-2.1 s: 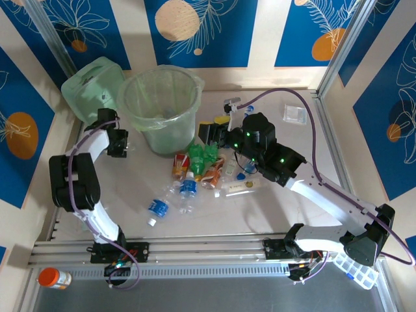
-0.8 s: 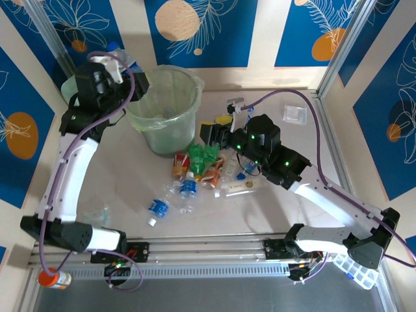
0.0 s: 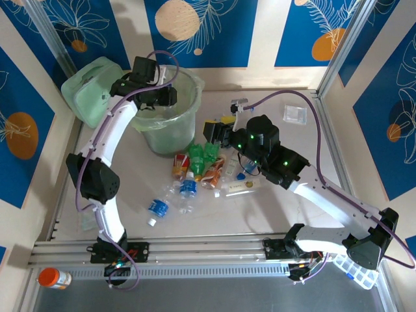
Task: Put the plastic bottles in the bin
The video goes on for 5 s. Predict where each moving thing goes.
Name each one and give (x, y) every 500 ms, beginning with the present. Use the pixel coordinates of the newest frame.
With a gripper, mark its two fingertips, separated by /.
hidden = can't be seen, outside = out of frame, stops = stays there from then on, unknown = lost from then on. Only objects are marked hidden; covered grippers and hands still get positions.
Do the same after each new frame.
blue-capped water bottle: (164, 101) (164, 112) (156, 117) stops
clear bottle with white label: (240, 187) (240, 187) (240, 187) (240, 187) (240, 187) (240, 187) (240, 187) (240, 188) (242, 189) (241, 186) (237, 179)
robot's left gripper: (163, 98)/(174, 98) (160, 107)/(178, 107) (163, 96)/(182, 96) (144, 138)/(163, 139) (148, 171)/(163, 168) (143, 182)/(158, 175) (137, 180)/(151, 173) (137, 181)/(152, 174) (140, 180)/(155, 173) (148, 178)/(161, 173) (171, 178)/(184, 181)
robot's right gripper: (207, 122)/(222, 119) (206, 122)/(222, 119) (207, 122)/(222, 118) (205, 122)/(220, 119) (197, 137)/(213, 133) (238, 164)/(254, 174) (249, 174)/(261, 191) (244, 175)/(255, 191) (247, 178)/(254, 189) (251, 177)/(257, 187) (242, 165)/(251, 171)

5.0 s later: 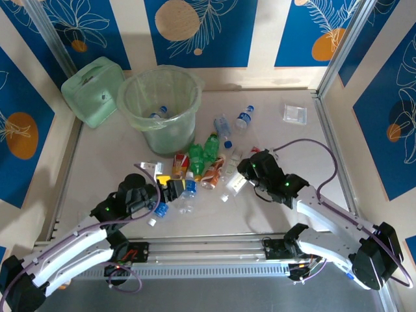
clear bottle with white label: (238, 180) (223, 166) (226, 165) (225, 164) (224, 164) (202, 138) (181, 112) (164, 92) (165, 101) (167, 110) (168, 115)
robot's left gripper: (170, 177)/(183, 180) (197, 172)/(215, 183) (214, 165)/(231, 179) (216, 168)/(227, 177) (217, 169)/(224, 176) (205, 157)/(215, 163) (179, 99)/(192, 99) (155, 88)/(168, 82) (157, 96)/(168, 89) (165, 110)/(176, 104) (168, 120)/(181, 114)
robot's right gripper: (243, 166)/(252, 172) (223, 155)/(233, 157) (228, 154)/(236, 155) (223, 157)/(231, 158) (221, 158)/(231, 158) (228, 155)/(242, 154) (227, 159)/(244, 159) (221, 160)/(240, 160) (225, 156)/(245, 158) stops

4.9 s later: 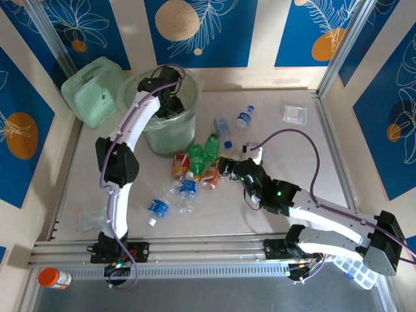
white-capped bottle with blue label: (163, 203) (163, 203) (163, 203) (163, 203) (163, 203) (164, 202) (166, 201) (165, 199) (163, 186) (164, 162) (164, 135)
robot's left gripper: (168, 118)/(179, 113) (166, 118)/(187, 108) (159, 102)/(182, 92) (153, 127)/(180, 127) (150, 182)/(172, 186) (148, 197)/(169, 198) (157, 198)/(170, 197) (159, 196)/(171, 196) (152, 182)/(165, 180) (166, 148)/(179, 148) (164, 103)/(177, 98)
robot's right gripper: (226, 157)/(247, 158) (224, 157)/(246, 157) (226, 155)/(248, 156) (226, 155)/(248, 156) (220, 156)/(241, 154) (217, 157)/(238, 155) stops

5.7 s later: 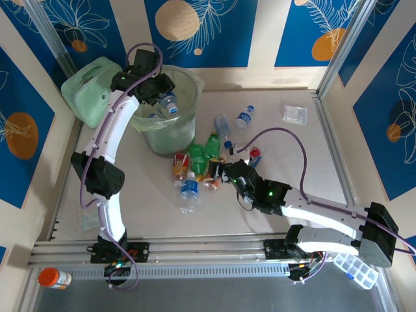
white-capped bottle with blue label: (165, 97) (162, 103) (159, 109) (161, 114) (162, 114) stops
robot's left gripper: (158, 96)/(168, 87) (155, 108)/(165, 101) (154, 115)/(165, 109) (152, 120)/(168, 111) (155, 112)/(170, 103) (157, 96)/(174, 88) (171, 137)/(188, 140) (166, 175)/(183, 177) (174, 190)/(192, 192) (184, 195)/(200, 196) (184, 196)/(198, 197)

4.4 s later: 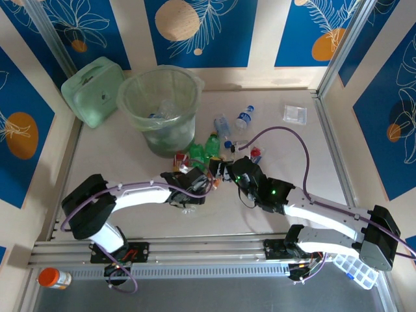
white-capped bottle with blue label: (190, 193) (192, 193) (191, 190) (189, 168) (185, 120) hidden (158, 104) (157, 102) (155, 103) (153, 106) (153, 106)
robot's left gripper: (182, 194)/(199, 196) (185, 196)/(198, 197) (188, 195)/(199, 198) (182, 174)/(194, 180) (176, 108)/(191, 113) (168, 87)/(181, 95) (152, 93)/(163, 102) (151, 91)/(164, 101) (150, 90)/(167, 102) (149, 82)/(168, 92) (150, 82)/(169, 88)
robot's right gripper: (215, 159)/(235, 156) (215, 159)/(236, 156) (215, 159)/(236, 156) (217, 158)/(238, 155) (215, 161)/(235, 157) (208, 165)/(228, 160) (200, 169)/(220, 163) (195, 170)/(216, 163) (196, 169)/(217, 162) (196, 169)/(218, 161) (202, 163)/(224, 157)

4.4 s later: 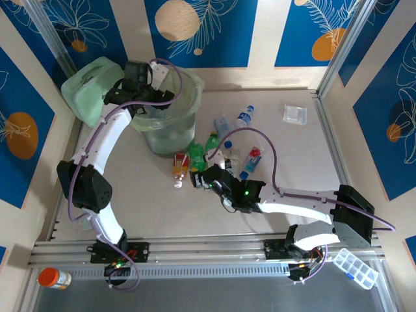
blue-capped water bottle: (244, 120) (244, 120) (244, 120) (244, 120) (244, 120) (244, 120) (244, 119) (244, 119) (245, 117) (233, 102) (211, 85)
robot's left gripper: (150, 85)/(169, 96) (147, 76)/(165, 82) (157, 120)/(173, 121) (158, 163)/(174, 163) (152, 177)/(172, 176) (144, 185)/(163, 175) (147, 182)/(164, 175) (147, 180)/(164, 174) (148, 179)/(164, 174) stops
robot's right gripper: (196, 169)/(218, 161) (200, 165)/(222, 158) (211, 159)/(233, 156) (216, 156)/(237, 154) (225, 153)/(245, 153) (229, 120)/(249, 126) (240, 106)/(256, 117) (239, 113)/(252, 122) (246, 119)/(255, 126) (237, 98)/(247, 103) (204, 87)/(216, 84)

